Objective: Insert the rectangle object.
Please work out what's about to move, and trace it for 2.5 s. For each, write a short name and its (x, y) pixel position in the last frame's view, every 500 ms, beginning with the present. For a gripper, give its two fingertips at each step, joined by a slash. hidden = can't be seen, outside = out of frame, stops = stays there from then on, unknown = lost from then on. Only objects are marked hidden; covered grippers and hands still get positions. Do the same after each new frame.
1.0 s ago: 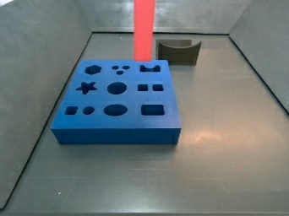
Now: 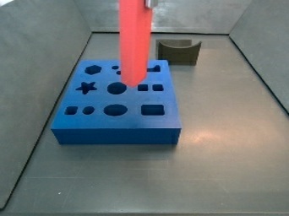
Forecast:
red rectangular peg: (135, 32) (141, 38) (150, 51) (154, 58) (156, 67) (158, 84)
robot gripper: (152, 7)/(139, 1) (156, 21)/(145, 13) (163, 40)/(154, 30) (163, 48)/(160, 38) (164, 59)/(162, 48) (166, 74)/(164, 63)

